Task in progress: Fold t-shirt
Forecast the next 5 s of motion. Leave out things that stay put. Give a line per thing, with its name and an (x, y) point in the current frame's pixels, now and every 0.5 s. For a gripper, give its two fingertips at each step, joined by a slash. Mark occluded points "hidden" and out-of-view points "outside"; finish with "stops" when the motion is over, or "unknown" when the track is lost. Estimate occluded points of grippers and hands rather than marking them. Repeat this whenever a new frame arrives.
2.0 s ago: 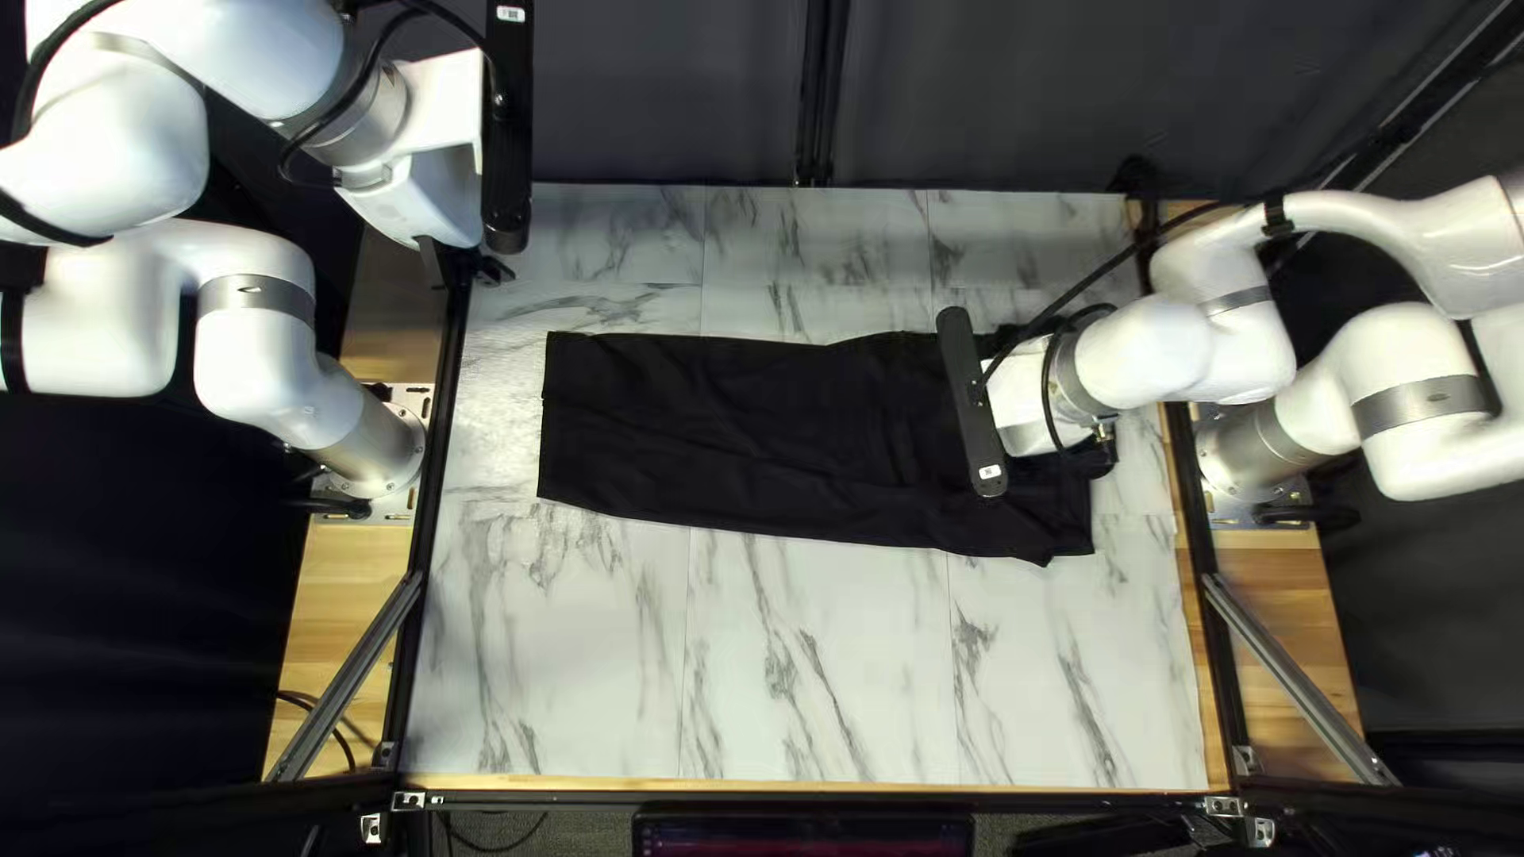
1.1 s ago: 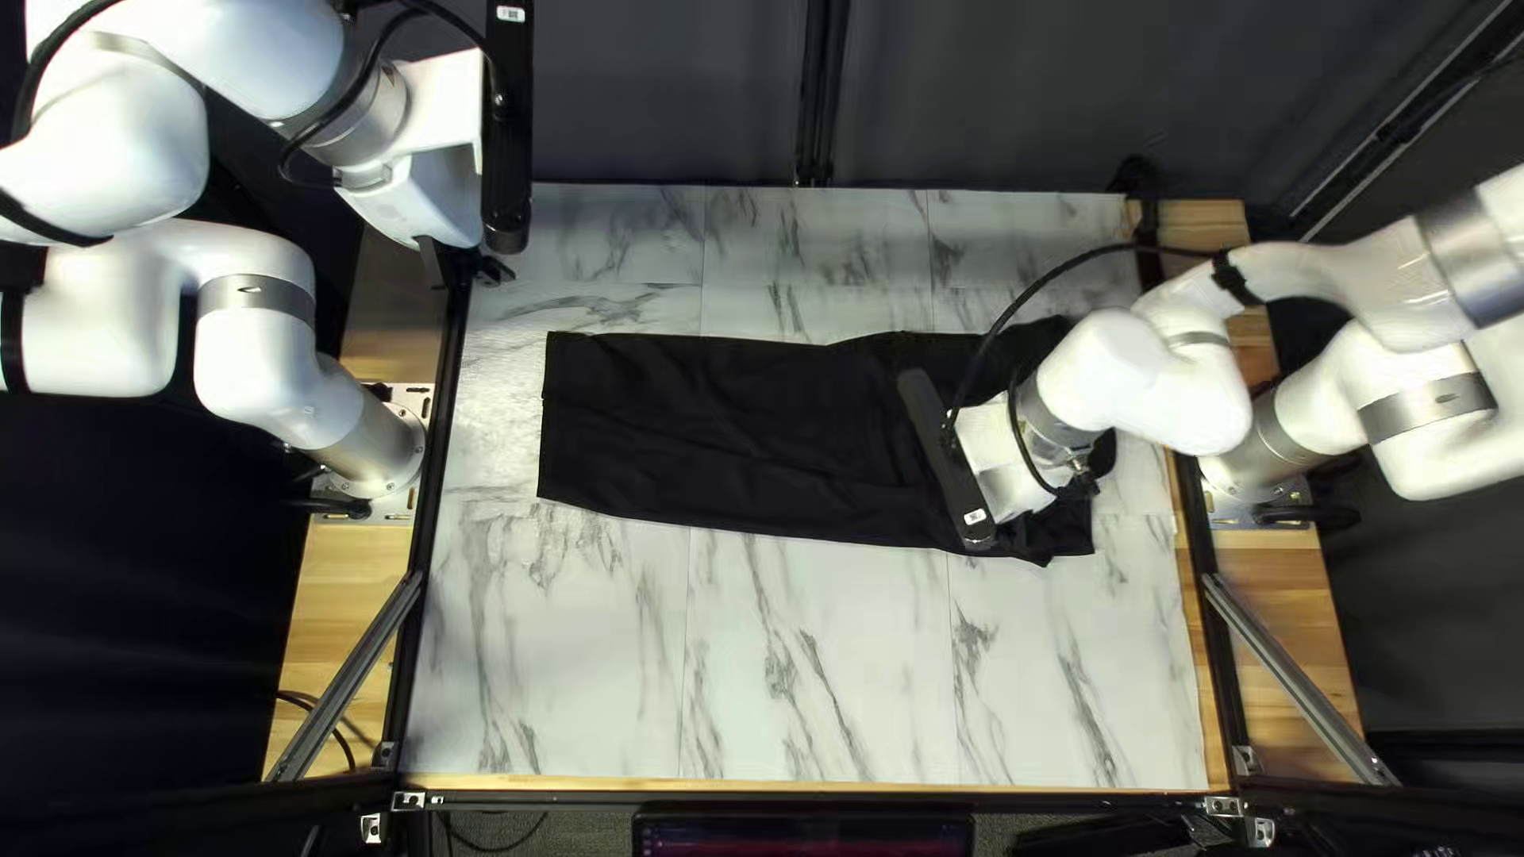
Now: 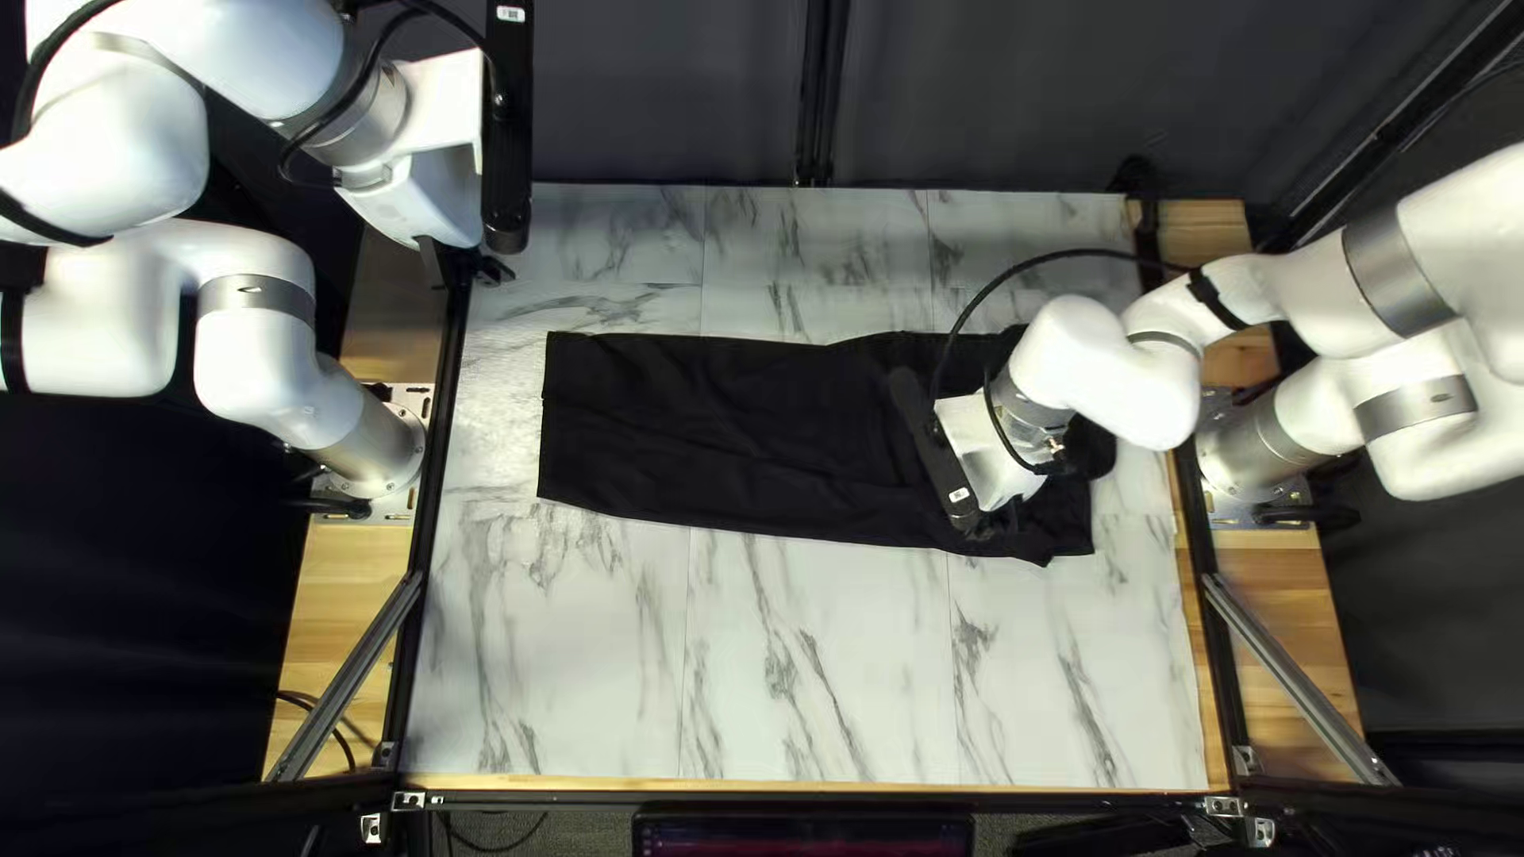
right gripper: (950, 445)/(979, 505) (959, 469)/(969, 486) (954, 471)/(959, 482) (949, 468)/(953, 477) (946, 459)/(951, 469) (947, 451)/(952, 461) (940, 440)/(945, 450) (938, 427)/(946, 441) (936, 412)/(949, 443) (933, 400)/(951, 453) (958, 388)/(977, 455)

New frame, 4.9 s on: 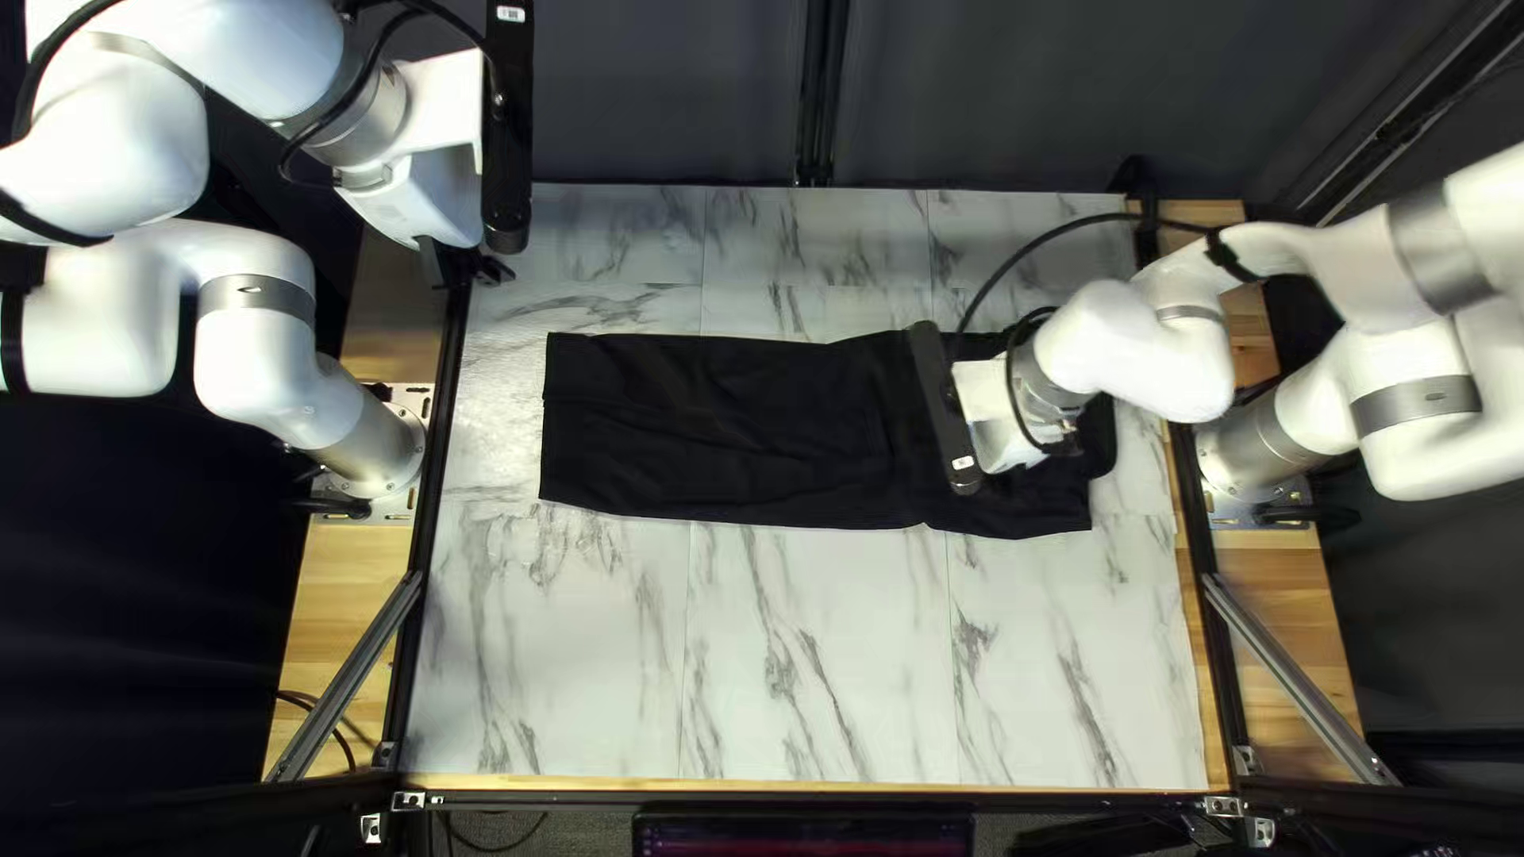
right gripper: (950, 395)/(969, 462) (996, 354)/(1013, 423) (1029, 320)/(1045, 389) (1044, 288)/(1057, 352) (1049, 288)/(1055, 344) (1055, 299)/(1057, 325) (1061, 298)/(1061, 310) (1062, 293)/(1062, 305) (1058, 293)/(1058, 305) (1065, 285)/(1063, 301) (1045, 281)/(1041, 335)

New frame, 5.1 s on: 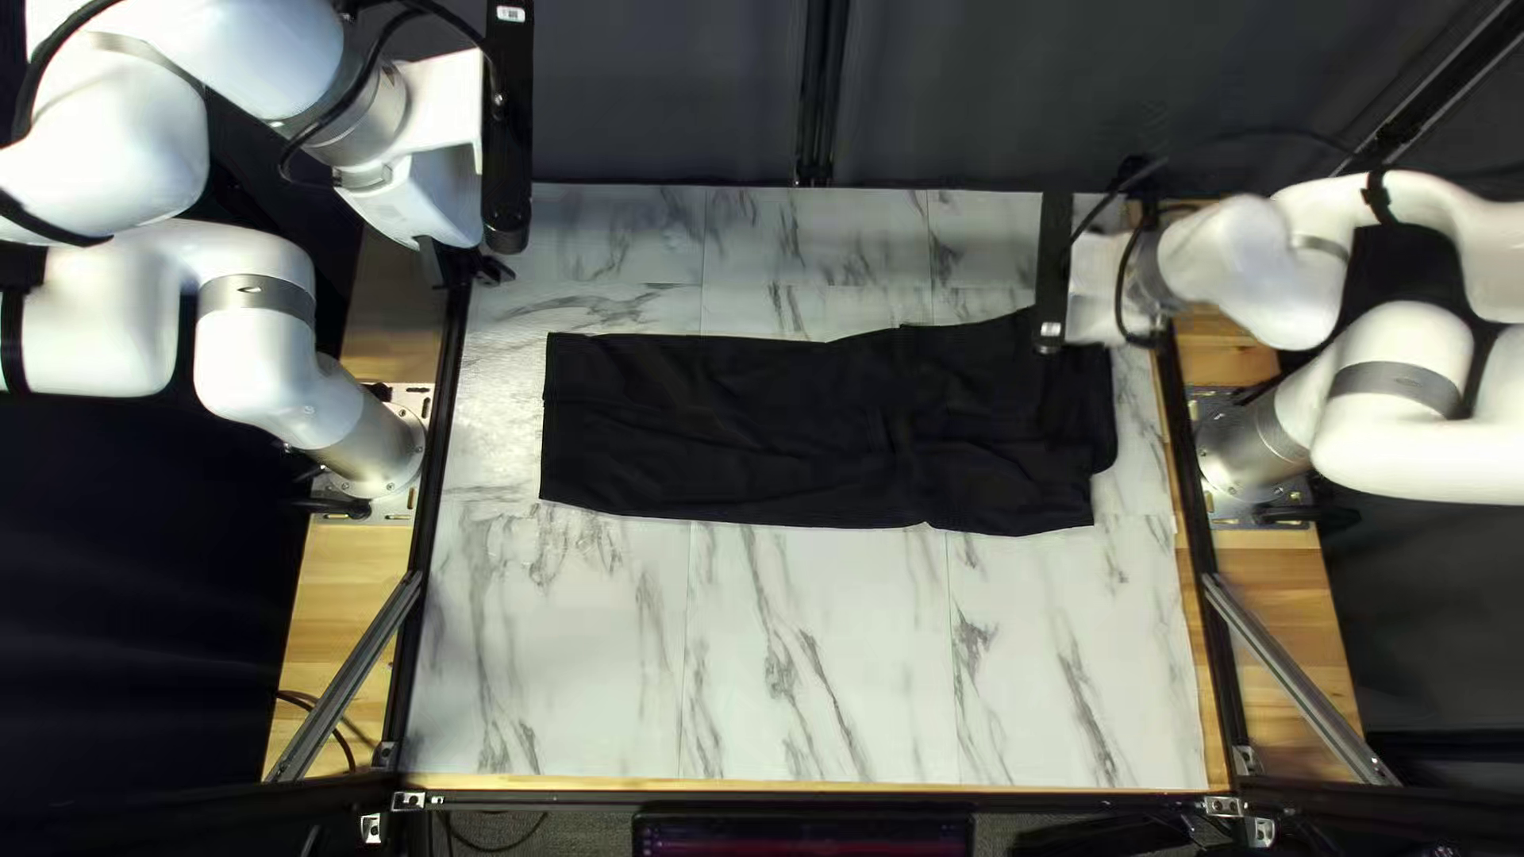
left gripper: (498, 281)/(507, 207) (498, 281)/(507, 207) (498, 281)/(507, 207) (498, 281)/(507, 207) (498, 281)/(507, 207) (522, 323)/(532, 246) (563, 432)/(574, 355) (588, 504)/(597, 431) (604, 487)/(614, 419) (602, 483)/(613, 416) (595, 474)/(607, 415)
right gripper: (1038, 281)/(1033, 345) (1015, 348)/(1017, 424) (1020, 351)/(1029, 432) (1049, 343)/(1060, 430) (1097, 337)/(1106, 432) (1112, 338)/(1119, 436) stops

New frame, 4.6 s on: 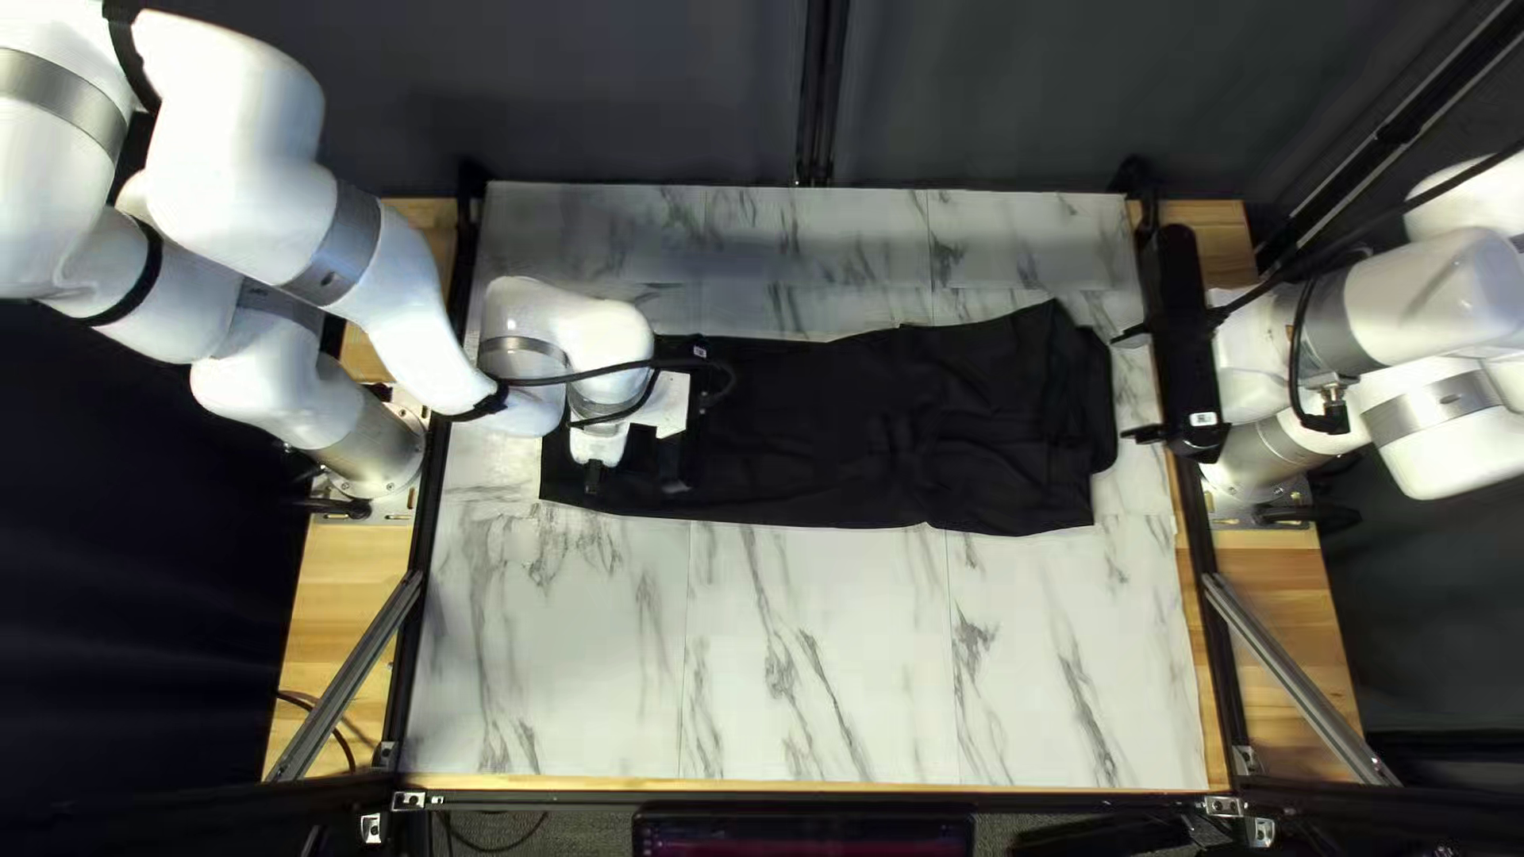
left gripper: (598, 483)/(610, 417) (594, 470)/(606, 414) (592, 453)/(601, 418) (585, 448)/(589, 435) (574, 455)/(576, 445) (568, 459)/(570, 442) (598, 482)/(600, 425) (604, 501)/(603, 431) (594, 513)/(595, 443) (568, 515)/(580, 449) (541, 518)/(565, 456)

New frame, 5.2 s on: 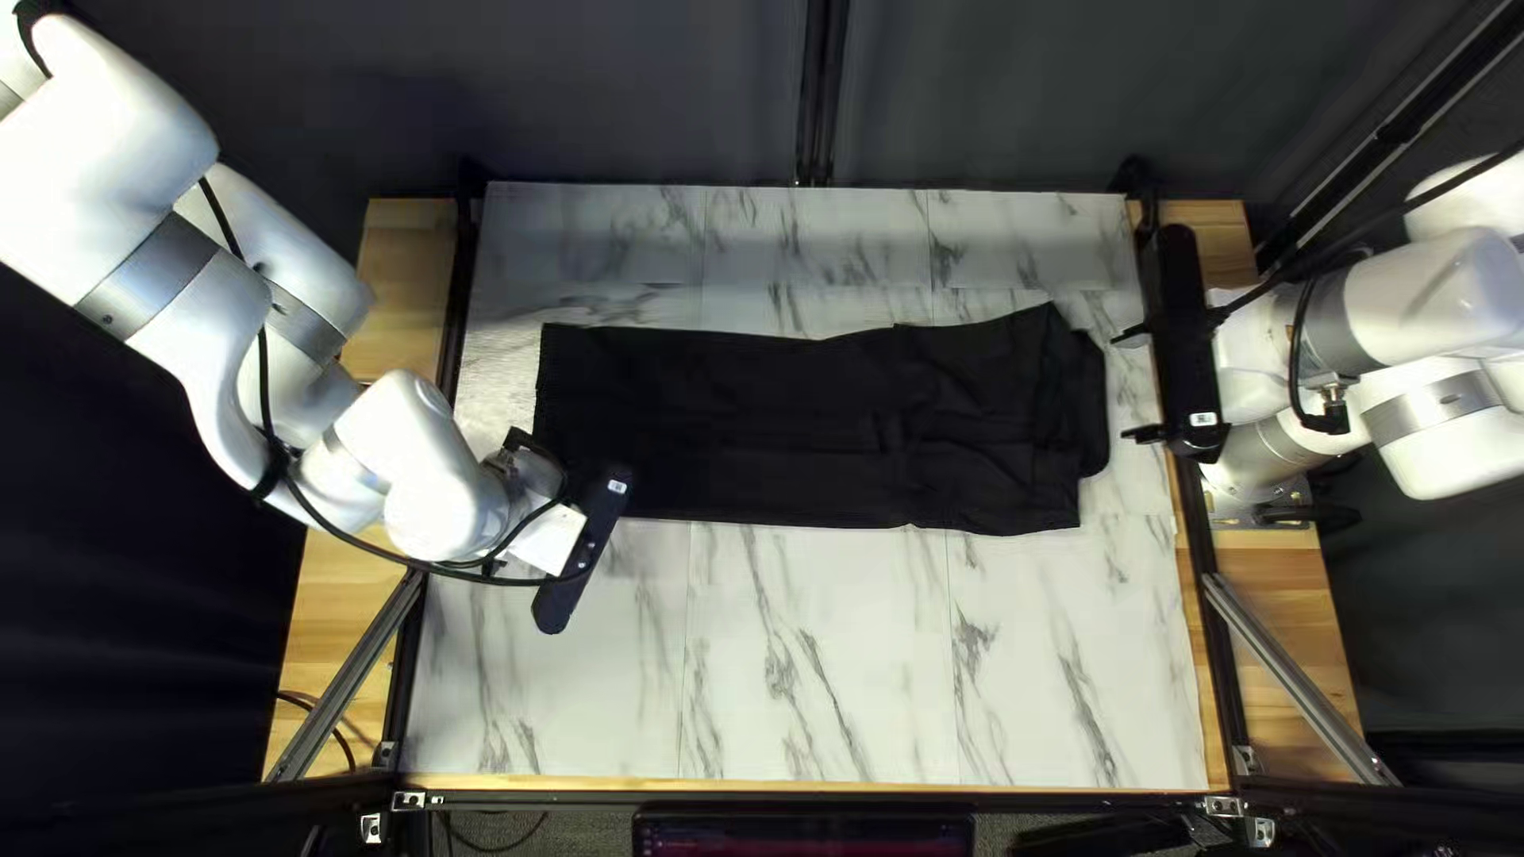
black t-shirt: (824, 424) (824, 424) (824, 424) (824, 424) (824, 424) (824, 424) (825, 424) (827, 424) (838, 425) (849, 426) (854, 427)
left gripper: (529, 519)/(557, 459) (523, 513)/(561, 465) (522, 516)/(556, 473) (541, 500)/(550, 488) (545, 493)/(552, 483) (546, 492)/(553, 483) (559, 480)/(566, 471) (574, 469)/(581, 460) (638, 472)/(645, 464) (701, 475)/(708, 468) (692, 481)/(706, 461)

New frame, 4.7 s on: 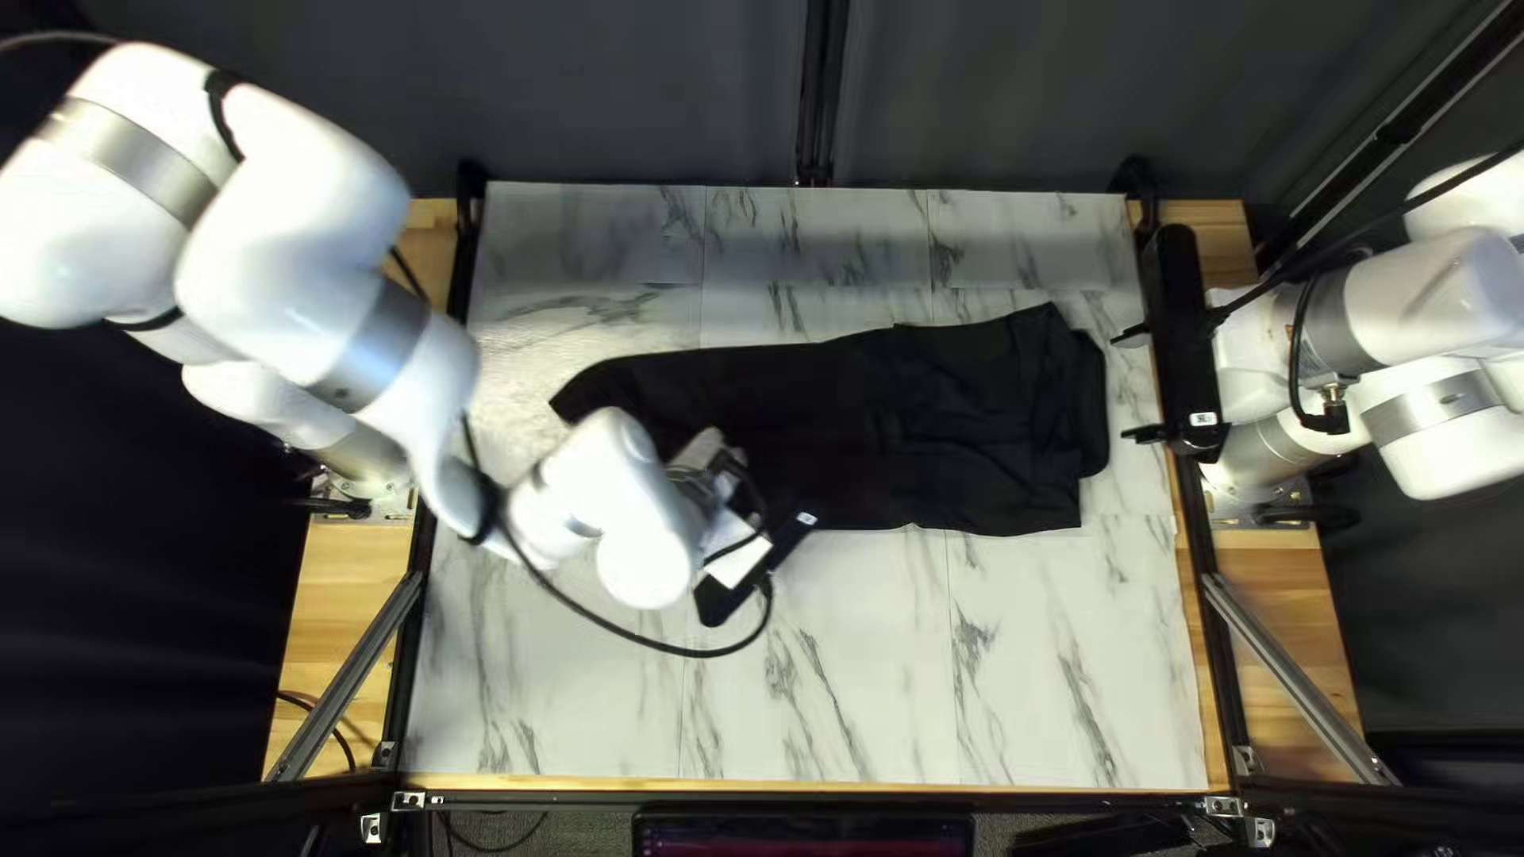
left gripper: (724, 476)/(731, 469) (673, 484)/(691, 457) (623, 492)/(652, 445) (602, 477)/(627, 419) (601, 465)/(619, 404) (630, 449)/(651, 390) (630, 454)/(657, 397) (610, 452)/(634, 394) (616, 426)/(631, 384) (629, 396)/(635, 381) (596, 378)/(601, 368)

